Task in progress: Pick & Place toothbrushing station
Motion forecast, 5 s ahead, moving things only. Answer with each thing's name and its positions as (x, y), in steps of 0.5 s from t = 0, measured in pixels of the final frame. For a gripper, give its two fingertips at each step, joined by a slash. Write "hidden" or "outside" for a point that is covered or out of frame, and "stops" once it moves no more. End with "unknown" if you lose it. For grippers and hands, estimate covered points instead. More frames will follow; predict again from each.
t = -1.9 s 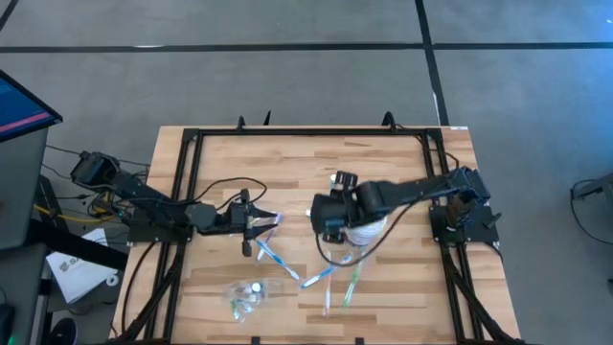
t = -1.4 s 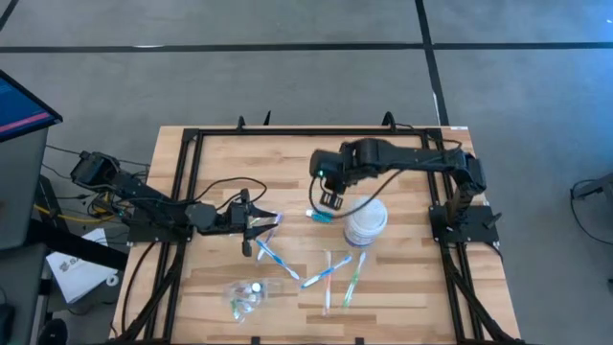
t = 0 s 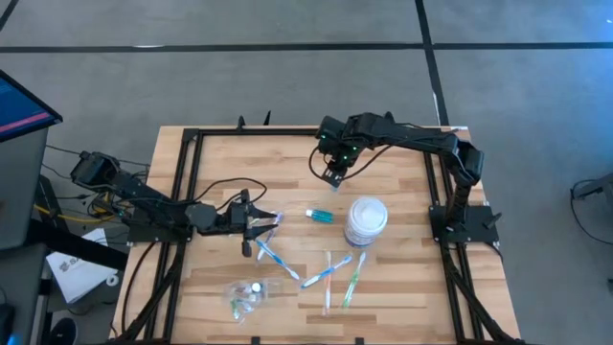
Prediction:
small blue mouthwash bottle: (334, 183) hidden hidden hidden hidden hidden hidden hidden hidden hidden (269, 166)
robot's right gripper: (333, 172)/(336, 167) (332, 178)/(338, 169) (331, 181)/(337, 171) (332, 184)/(338, 174) (330, 183)/(336, 173) (330, 184)/(336, 174) (330, 184)/(336, 174) (330, 184)/(336, 174) (332, 182)/(336, 176) (333, 181)/(335, 178) (333, 184)/(334, 183)

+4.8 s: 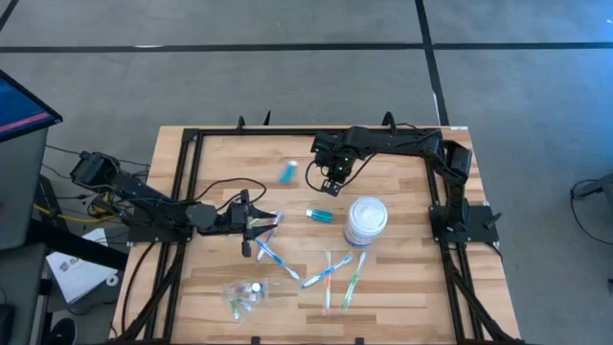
small blue mouthwash bottle: (288, 172) (240, 157) (240, 157) (240, 157) hidden (240, 157) (240, 157) (240, 157) (240, 157) (236, 157) (232, 156)
robot's left gripper: (277, 217)/(278, 225) (277, 217)/(278, 225) (275, 196)/(277, 203) (271, 171)/(274, 175) (260, 149)/(263, 152) (256, 145)/(260, 147) (254, 145)/(258, 148) (249, 149)/(253, 152) stops
robot's right gripper: (334, 180)/(334, 180) (331, 183)/(331, 182) (328, 186)/(328, 185) stops

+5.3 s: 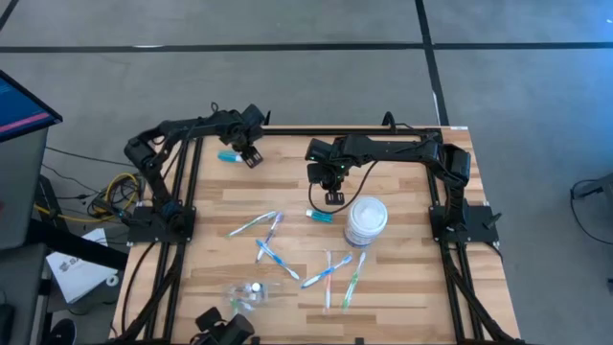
small blue mouthwash bottle: (230, 156) (229, 158) (229, 160) (228, 162) (228, 164) (236, 165) (242, 184) (247, 205) (253, 228) (252, 247) (251, 261)
robot's left gripper: (243, 148)/(248, 154) (234, 154)/(236, 161) (237, 154)/(238, 162) (235, 158)/(236, 164) (235, 159)/(236, 164) (246, 159)/(247, 163) (249, 179)/(249, 184) (255, 201)/(255, 206) (260, 225)/(258, 230) (259, 248)/(256, 254) (253, 260)/(249, 265)
robot's right gripper: (324, 188)/(324, 187) (323, 188)/(323, 187) (323, 188)/(323, 187) (322, 187)/(322, 187) (322, 187)/(322, 186) (322, 187)/(322, 186) (322, 187)/(322, 186) (322, 187)/(322, 186) (321, 189)/(321, 188) (319, 198)/(319, 197) (319, 207)/(319, 206)

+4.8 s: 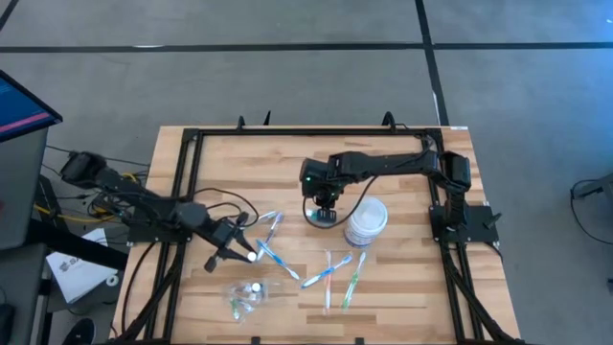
small blue mouthwash bottle: (251, 257) (251, 268) (251, 276) (250, 278) (250, 280) (249, 282) stops
robot's left gripper: (256, 255)/(252, 261) (253, 266)/(250, 272) (256, 274)/(252, 280) (254, 278)/(249, 283) (253, 282)/(249, 287) (254, 282)/(249, 289) (254, 282)/(248, 289) (255, 281)/(249, 289) (257, 277)/(252, 285) (258, 275)/(253, 283) (261, 268)/(258, 276)
robot's right gripper: (319, 205)/(319, 204) (318, 208)/(318, 207) (318, 208)/(318, 207) (318, 207)/(318, 206) (318, 208)/(318, 207) (318, 208)/(318, 207) (318, 208)/(318, 207) (318, 208)/(318, 207) (323, 209)/(323, 208) (320, 217)/(320, 215) (320, 222)/(321, 217)

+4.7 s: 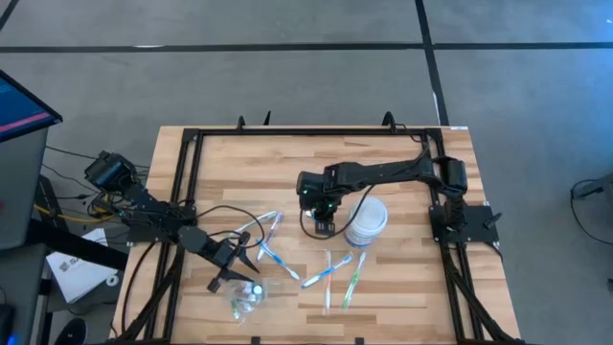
small teal mouthwash bottle: (320, 216) hidden hidden hidden hidden (317, 208) (318, 208) (320, 208) (315, 208) (304, 210) (292, 211)
robot's left gripper: (259, 273)/(254, 282) (262, 267)/(258, 275) (262, 267)/(258, 275) (262, 267)/(258, 276) (262, 267)/(258, 276) (262, 267)/(258, 275) (262, 267)/(258, 276) (262, 267)/(258, 276) (262, 267)/(258, 275) (264, 258)/(262, 267) (266, 242)/(265, 251)
robot's right gripper: (318, 221)/(318, 218) (320, 222)/(320, 215) (325, 227)/(325, 218) (325, 221)/(325, 212) (324, 211)/(326, 202) (321, 209)/(322, 200) (322, 211)/(323, 202) (324, 212)/(324, 204) (324, 209)/(324, 206) (314, 211)/(314, 208) (296, 210)/(296, 207)

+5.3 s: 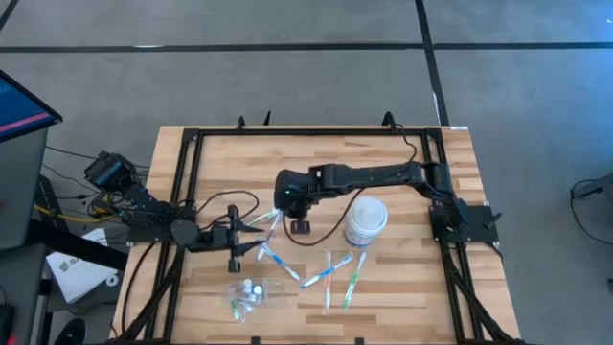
small teal mouthwash bottle: (285, 212) (275, 220) (265, 223) (260, 224) (255, 226) (252, 227) stops
robot's left gripper: (265, 231)/(265, 240) (256, 215)/(258, 224) (252, 216)/(253, 225) (247, 220)/(247, 230) stops
robot's right gripper: (285, 214)/(285, 210) (276, 225)/(276, 221) (265, 228)/(264, 224) (259, 228)/(258, 224) (254, 231)/(253, 227) (251, 231)/(250, 227) (250, 230)/(249, 225) stops

